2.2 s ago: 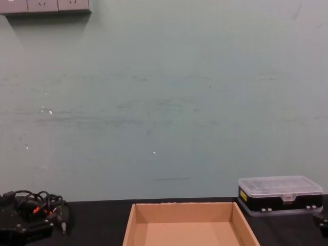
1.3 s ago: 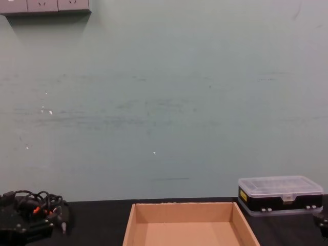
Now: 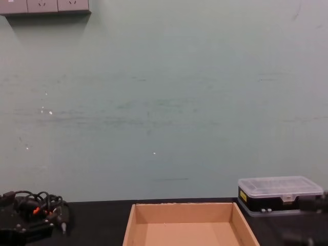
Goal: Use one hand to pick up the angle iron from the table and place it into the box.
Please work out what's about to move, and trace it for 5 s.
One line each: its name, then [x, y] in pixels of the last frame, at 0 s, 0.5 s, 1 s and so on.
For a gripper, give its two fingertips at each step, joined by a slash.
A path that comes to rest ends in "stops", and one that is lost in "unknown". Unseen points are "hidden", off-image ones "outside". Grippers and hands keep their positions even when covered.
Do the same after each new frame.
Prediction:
silver angle iron: hidden hidden hidden hidden hidden hidden hidden hidden [245, 245] [230, 192] [204, 185]
robot's right gripper: [288, 243]/[302, 204] outside outside outside outside outside outside outside outside [232, 173]/[235, 170] [203, 175]/[206, 173]

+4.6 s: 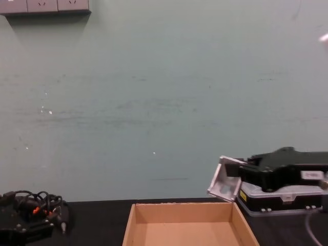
silver angle iron: [226, 179] [198, 187] [193, 210] [190, 231] [191, 237] stops
robot's right gripper: [227, 168]/[230, 166] [198, 179]/[201, 177] [193, 214]/[196, 212] [188, 221]/[190, 218] [183, 223]/[191, 215] [177, 228]/[195, 209] [178, 207]/[200, 183] [195, 232]/[211, 200] outside outside outside

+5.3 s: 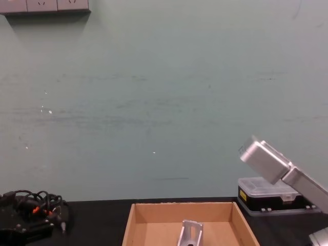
silver angle iron: hidden hidden hidden hidden hidden hidden [215, 215] [223, 222] [223, 227] hidden hidden
robot's right gripper: outside outside outside outside outside outside [209, 213]/[211, 209] [218, 218]/[220, 215] [213, 225]/[215, 222] [209, 228]/[216, 219] [204, 234]/[220, 215]

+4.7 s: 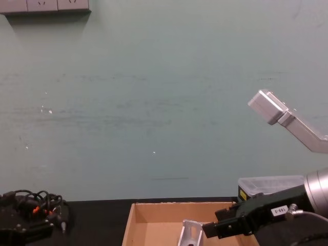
robot's right gripper: [207, 230]/[217, 218] [204, 235]/[222, 213] [186, 220]/[203, 196] outside/[151, 221] outside outside outside outside outside outside [145, 235]/[152, 221]

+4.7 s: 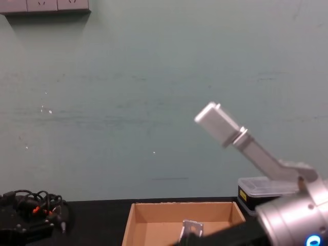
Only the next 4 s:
silver angle iron: hidden hidden hidden [156, 216] [182, 244] stops
robot's right gripper: outside [154, 214]/[162, 202] [155, 204]/[164, 195] [153, 215]/[163, 205] [150, 217]/[165, 202] [149, 219]/[168, 199] [157, 199]/[175, 179] [202, 213]/[224, 189] [215, 241]/[239, 214]

